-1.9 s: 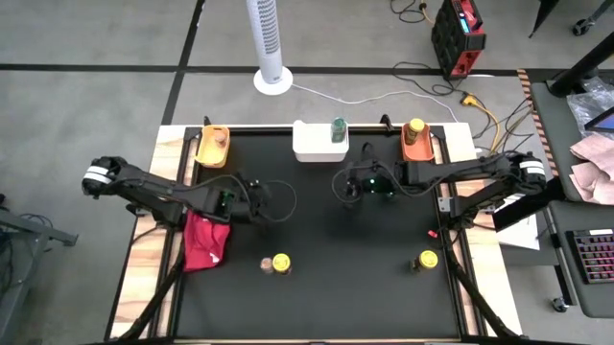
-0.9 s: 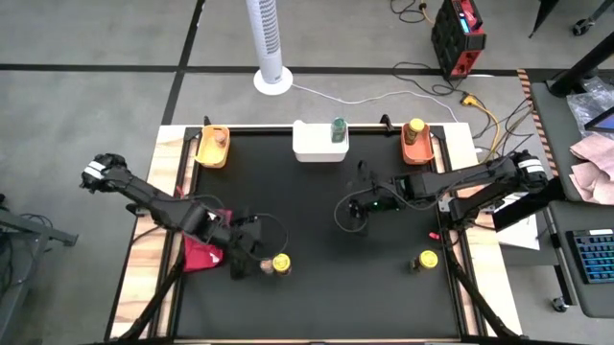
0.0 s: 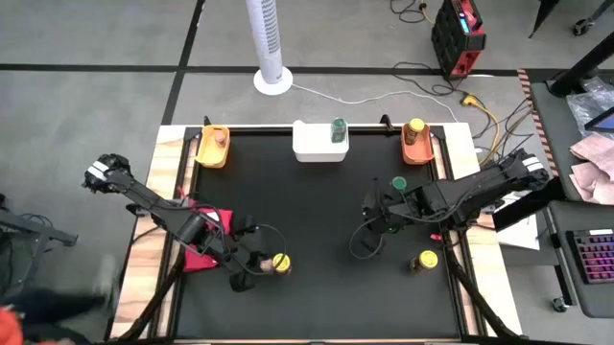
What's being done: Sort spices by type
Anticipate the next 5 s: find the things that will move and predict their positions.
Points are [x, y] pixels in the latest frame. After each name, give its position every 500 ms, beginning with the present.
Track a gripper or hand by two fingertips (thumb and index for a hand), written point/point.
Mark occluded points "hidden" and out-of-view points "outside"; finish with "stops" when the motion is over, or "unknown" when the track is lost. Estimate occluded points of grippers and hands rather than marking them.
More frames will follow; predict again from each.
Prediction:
yellow-lidded spice jar: [282, 265] [282, 265] [282, 265] [282, 265] [282, 265] [283, 265] [283, 265] [288, 258] [298, 245] [307, 235] [312, 233]
left gripper: [256, 268]/[266, 247] [262, 273]/[270, 251] [266, 274]/[272, 252] [267, 274]/[273, 252] [273, 275]/[279, 253] [281, 277]/[287, 256] [285, 275]/[290, 257] [291, 267]/[294, 252] [301, 253]/[304, 239] [309, 242]/[312, 228] [313, 240]/[315, 224]
right gripper: [367, 196]/[364, 219] [374, 199]/[370, 222] [374, 199]/[370, 222] [374, 199]/[370, 222] [374, 199]/[370, 222] [374, 199]/[370, 222] [372, 200]/[368, 223] [362, 206]/[359, 229] [343, 216]/[342, 240] [326, 223]/[326, 247] [314, 222]/[314, 243]
passerby's hand: outside [70, 229]/[75, 239] [98, 158]/[101, 166] [112, 71]/[115, 77] [109, 33]/[112, 39] [104, 14]/[106, 21] outside outside outside outside outside

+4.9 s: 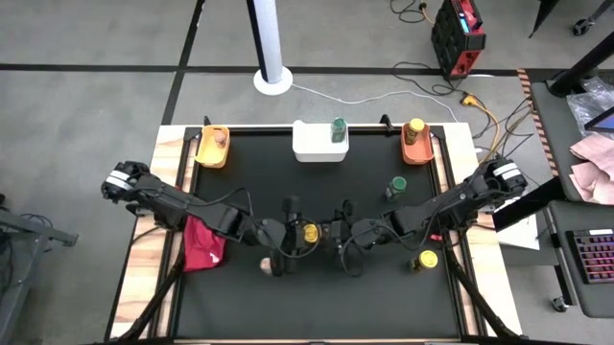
yellow-lidded spice jar: [311, 233] [318, 232] [330, 231] [333, 233] [332, 234] [328, 229] [322, 221] [322, 221] [324, 218] [346, 186] [368, 153]
left gripper: [313, 240]/[315, 225] [313, 243]/[314, 221] [311, 244]/[312, 218] [322, 244]/[322, 221] [335, 242]/[334, 226] [333, 236]/[333, 222] [326, 229]/[325, 215] [326, 229]/[325, 215] [326, 228]/[325, 213] [318, 226]/[315, 208] [311, 224]/[306, 203]
right gripper: [315, 221]/[315, 244] [316, 225]/[316, 239] [326, 224]/[325, 239] [327, 225]/[327, 240] [326, 225]/[326, 242] [329, 218]/[327, 240] [331, 208]/[328, 236] [321, 209]/[318, 234] [321, 212]/[319, 227] [344, 180]/[342, 195] [366, 149]/[364, 163]

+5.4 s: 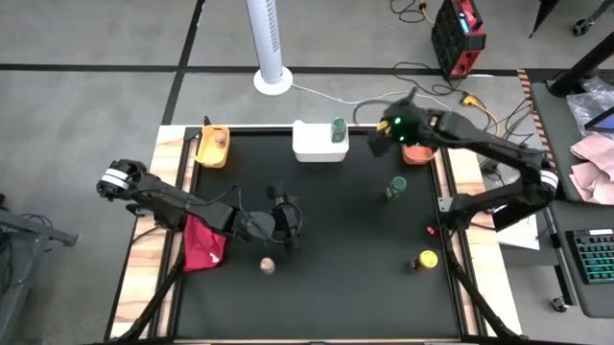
yellow-lidded spice jar: [385, 129] [409, 129] [416, 130] [413, 134] [413, 139] [413, 143] stops
left gripper: [306, 222]/[299, 199] [293, 217]/[284, 194] [279, 207]/[272, 187] [274, 201]/[267, 183] [270, 200]/[263, 181] [262, 196]/[255, 177] [253, 190]/[247, 171] [251, 189]/[245, 170] [249, 189]/[244, 170] [251, 191]/[245, 172] [260, 199]/[253, 180]
right gripper: [383, 127]/[381, 140] [407, 125]/[405, 138] [413, 126]/[411, 140] [412, 130]/[410, 143] [412, 133]/[410, 147] [412, 136]/[411, 149] [412, 137]/[411, 152] [412, 136]/[411, 154] [411, 134]/[410, 155] [404, 130]/[402, 152] [392, 142]/[387, 164]

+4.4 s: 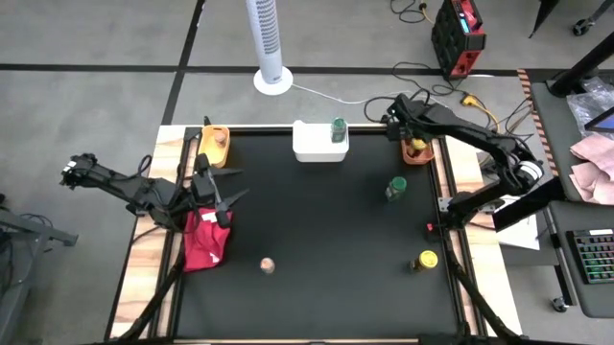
green-lidded spice jar: [395, 188] [395, 188] [395, 188] [395, 188] [395, 188] [387, 185] [342, 205] [329, 214] [318, 217] [307, 220] [306, 217]
left gripper: [249, 189]/[244, 170] [259, 198]/[252, 179] [263, 200]/[256, 181] [263, 200]/[256, 182] [266, 201]/[259, 183] [270, 212]/[266, 193] [287, 232]/[286, 212] [301, 234]/[299, 211] [307, 232]/[305, 210] [312, 231]/[310, 209] [309, 225]/[308, 210]
right gripper: [408, 128]/[406, 150] [391, 135]/[387, 157] [392, 169]/[388, 190] [394, 177]/[390, 197] [395, 182]/[391, 196] [387, 179]/[384, 194] [336, 199]/[340, 214] [323, 208]/[327, 222] [313, 211]/[317, 225] [302, 214]/[306, 228] [304, 208]/[308, 227]

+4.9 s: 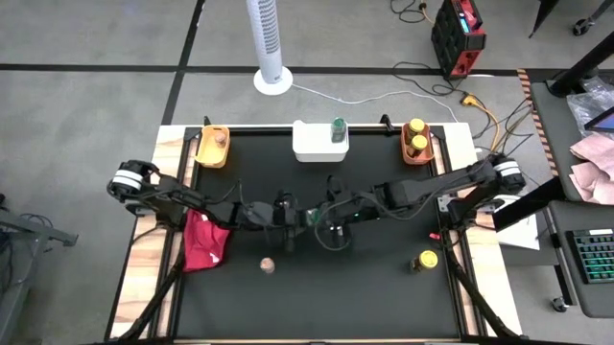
green-lidded spice jar: [309, 218] [300, 215] [292, 214] [294, 213] [295, 202] [306, 147] [312, 127] [316, 128] [320, 130] stops
left gripper: [311, 225]/[310, 211] [304, 224]/[303, 209] [298, 222]/[298, 208] [299, 224]/[298, 207] [298, 225]/[295, 201] [289, 207]/[276, 185] [277, 185]/[257, 169] [273, 183]/[253, 166] stops
right gripper: [305, 209]/[309, 227] [302, 205]/[304, 227] [298, 202]/[298, 226] [289, 207]/[289, 221] [290, 197]/[289, 211] [304, 143]/[300, 156] [315, 125]/[307, 135] [319, 125]/[310, 135] [323, 126]/[315, 137] stops

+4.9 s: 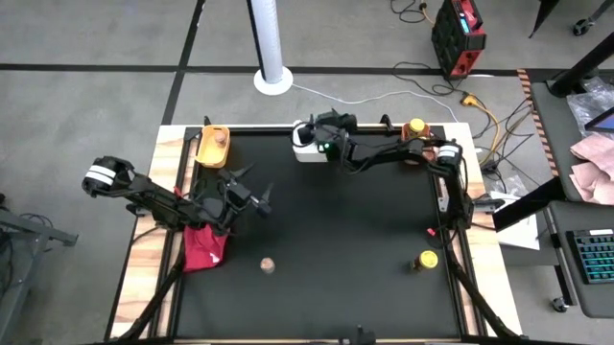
left gripper: [273, 182]/[256, 162] [273, 182]/[254, 165] [272, 182]/[253, 166] [272, 182]/[253, 166] [272, 182]/[253, 166] [272, 182]/[254, 165] [273, 182]/[253, 166] [273, 184]/[253, 167] [273, 184]/[253, 167] [273, 184]/[253, 167] [273, 198]/[253, 177]

